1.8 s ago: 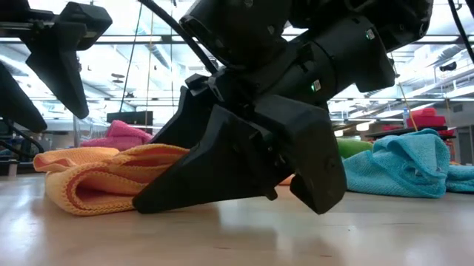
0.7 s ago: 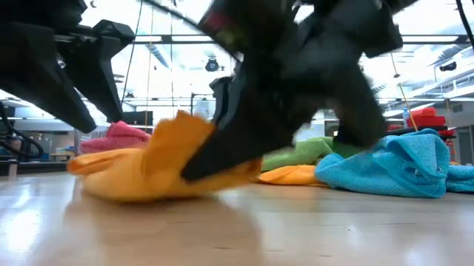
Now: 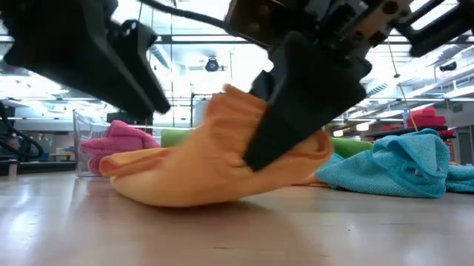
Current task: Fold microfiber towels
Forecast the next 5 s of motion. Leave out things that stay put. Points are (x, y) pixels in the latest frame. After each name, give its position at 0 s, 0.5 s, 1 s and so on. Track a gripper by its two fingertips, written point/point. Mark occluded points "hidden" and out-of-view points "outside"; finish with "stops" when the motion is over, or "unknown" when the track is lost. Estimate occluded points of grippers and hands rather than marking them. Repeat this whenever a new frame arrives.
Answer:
orange microfiber towel: (215, 154) (228, 144) (238, 144) (237, 146) (268, 148) (293, 136) (315, 142) (333, 140) (324, 140) (318, 141) (314, 140)
robot's left gripper: (167, 113)/(149, 118) (187, 130)/(177, 141) (194, 155)/(194, 166) (183, 180)/(177, 199) (165, 119)/(152, 134) (162, 120)/(149, 136) (145, 128)/(122, 147) (147, 128)/(123, 147) (152, 129)/(131, 147) stops
robot's right gripper: (249, 161)/(246, 162) (257, 144)/(254, 146) (267, 143)/(264, 145) (267, 143)/(264, 145) (325, 129)/(319, 133) (360, 98)/(353, 103) (393, 113)/(386, 118) (422, 97)/(413, 104) (404, 100)/(396, 106) (388, 102)/(381, 108) (383, 101)/(376, 107)

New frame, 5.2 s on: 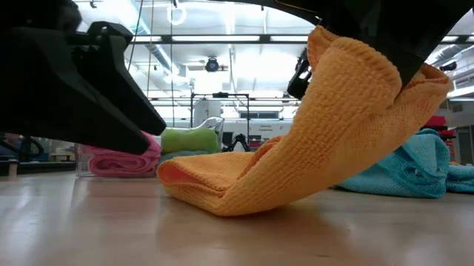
orange microfiber towel: (312, 139) (311, 134) (304, 134) (275, 146) (247, 153) (236, 161) (237, 160) (246, 153) (266, 163) (304, 211) (304, 211)
robot's left gripper: (164, 128)/(149, 145) (181, 161)/(182, 173) (187, 178)/(185, 193) (187, 177)/(186, 193) (186, 176)/(185, 192) (186, 176)/(183, 192) (186, 176)/(183, 192) (185, 176)/(183, 193) (184, 177)/(181, 193) stops
robot's right gripper: (381, 99)/(374, 105) (378, 97)/(371, 102) (362, 93)/(356, 99) (289, 92)/(285, 97) (244, 115)/(241, 118) (222, 121)/(212, 132) (201, 117)/(194, 124) (195, 120)/(191, 126) (217, 71)/(207, 85) outside/(271, 0) outside

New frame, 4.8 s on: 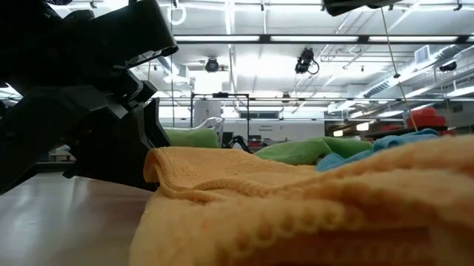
orange microfiber towel: (304, 211) (304, 211) (304, 211) (305, 211) (302, 206) (298, 198) (316, 151) (339, 167) (326, 171) (297, 152) (271, 161)
robot's left gripper: (182, 177)/(179, 194) (182, 177)/(178, 194) (181, 177)/(178, 195) (180, 178)/(175, 195) (178, 178)/(174, 196) (174, 175)/(166, 195) (154, 156)/(135, 175) (147, 149)/(126, 167) (162, 132)/(142, 145) (180, 143)/(169, 159) (191, 163)/(179, 184)
robot's right gripper: outside outside/(319, 37) outside/(335, 86) outside/(302, 192) outside/(327, 242) (364, 213)/(344, 201) (401, 195)/(375, 192) outside (438, 73)/(417, 92) (320, 99)/(317, 112) (276, 131)/(276, 141)

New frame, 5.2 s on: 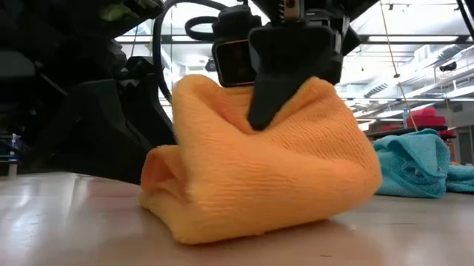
orange microfiber towel: (261, 168) (252, 168) (251, 169) (250, 172) (250, 174) (240, 176) (228, 175) (227, 176) (228, 174) (229, 169) (230, 168)
robot's left gripper: (192, 161)/(180, 182) (187, 163)/(174, 185) (132, 106)/(92, 114) (167, 140)/(139, 150) (176, 191)/(155, 213) (174, 191)/(151, 215) (173, 191)/(150, 215) (173, 191)/(150, 215) stops
robot's right gripper: (254, 123)/(256, 134) (239, 127)/(241, 137) (245, 132)/(246, 142) (242, 135)/(244, 145) (238, 144)/(241, 153) (220, 159)/(237, 180) (209, 163)/(226, 177) (212, 164)/(223, 171) (209, 154)/(219, 163) (186, 121)/(198, 135) (193, 90)/(202, 105)

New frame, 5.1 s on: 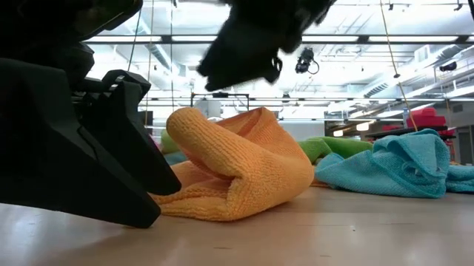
orange microfiber towel: (230, 168) (230, 168) (230, 168) (229, 169) (228, 172) (217, 171) (213, 169) (214, 169) (214, 169) (208, 182) (204, 185)
robot's right gripper: (202, 73)/(208, 89) (247, 77)/(238, 73) (257, 128)/(239, 112) (253, 143)/(233, 120) (229, 149)/(215, 126) (214, 136)/(207, 115) (206, 135)/(201, 117) (180, 85)/(191, 90) (175, 81)/(192, 94) (181, 146)/(196, 149) (184, 203)/(199, 200)

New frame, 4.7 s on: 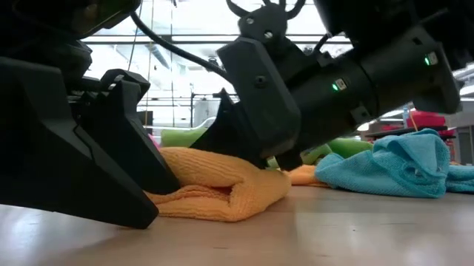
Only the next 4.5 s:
orange microfiber towel: (205, 185) (204, 185) (207, 182) (209, 180) (209, 180) (208, 180) (202, 184) (198, 187) (198, 189) (180, 190)
robot's left gripper: (174, 191)/(150, 217) (159, 171)/(123, 195) (164, 94)/(136, 102) (168, 96)/(142, 107) (194, 108)/(183, 110) (243, 103)/(241, 93) (228, 150)/(220, 153) (219, 161)/(209, 169) (213, 180)/(199, 197) (169, 125)/(99, 133)
robot's right gripper: (176, 190)/(192, 189) (186, 206)/(201, 203) (180, 178)/(194, 175) (181, 81)/(192, 89) (201, 122)/(210, 125) (202, 122)/(211, 126) (204, 125)/(212, 128) (212, 179)/(220, 174) (209, 120)/(215, 121) (259, 85)/(246, 85)

